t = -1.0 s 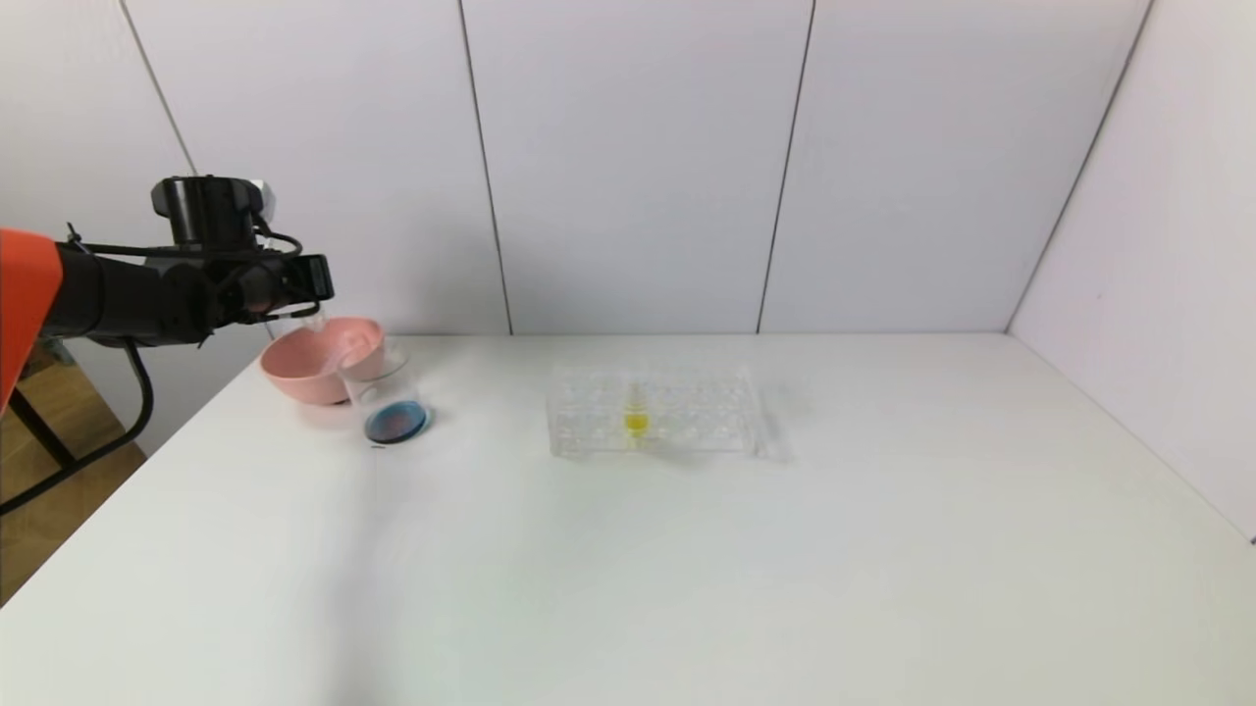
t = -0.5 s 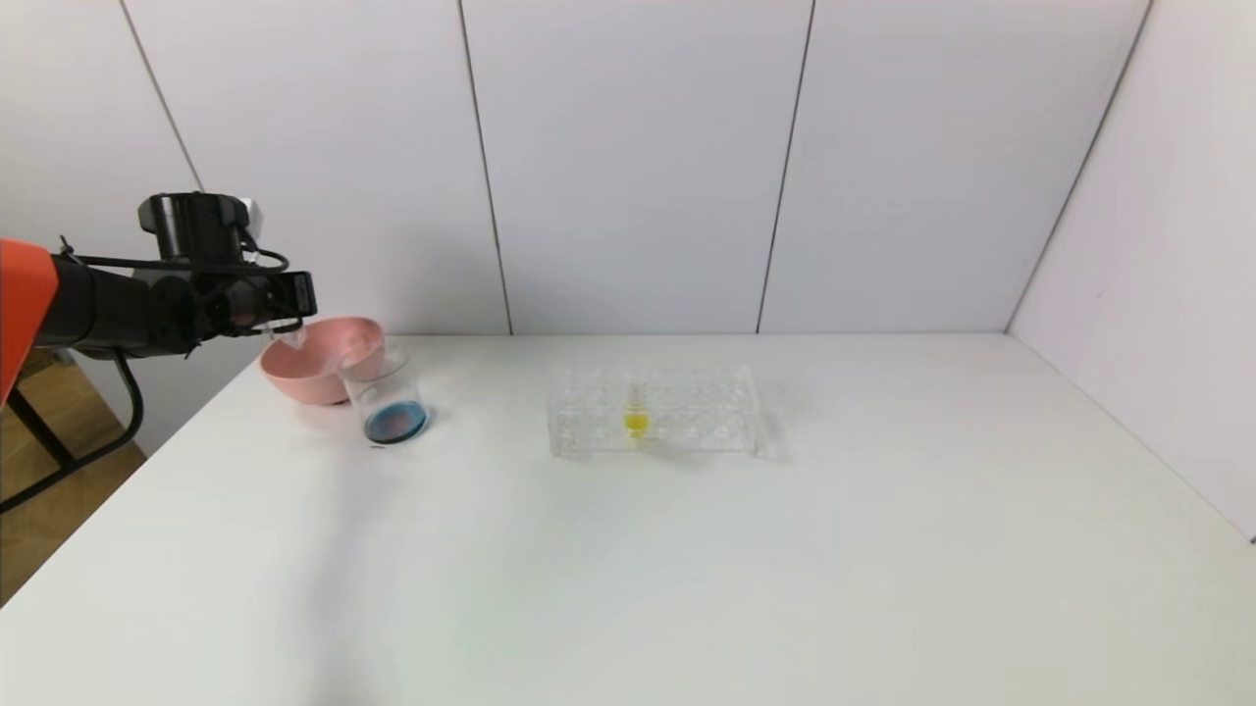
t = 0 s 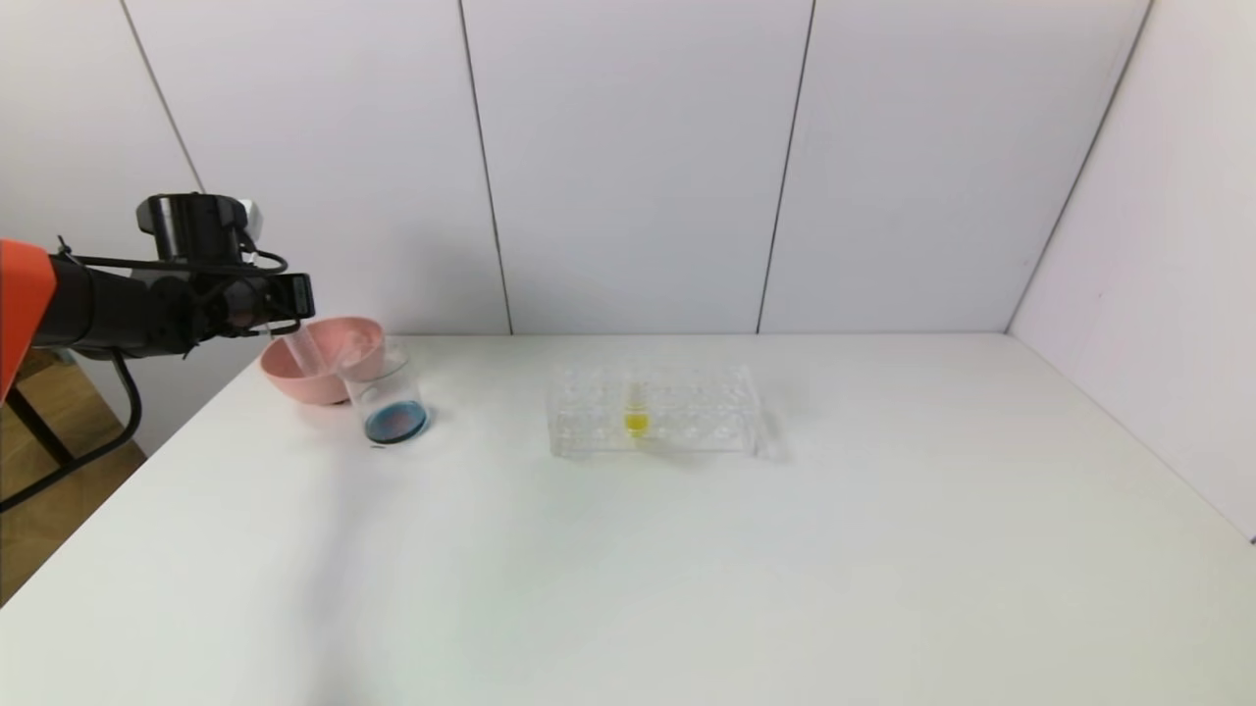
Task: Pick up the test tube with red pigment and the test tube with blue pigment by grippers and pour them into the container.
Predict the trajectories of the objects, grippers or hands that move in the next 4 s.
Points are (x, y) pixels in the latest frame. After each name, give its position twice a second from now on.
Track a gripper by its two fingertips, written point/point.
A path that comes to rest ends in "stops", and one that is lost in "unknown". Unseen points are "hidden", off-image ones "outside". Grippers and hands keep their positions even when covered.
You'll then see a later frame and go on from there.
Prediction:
robot's left gripper: (267, 296)/(304, 293) (245, 293)/(328, 286) (219, 217)/(316, 223) (152, 129)/(274, 150) outside/(92, 232) outside/(5, 606) outside outside outside

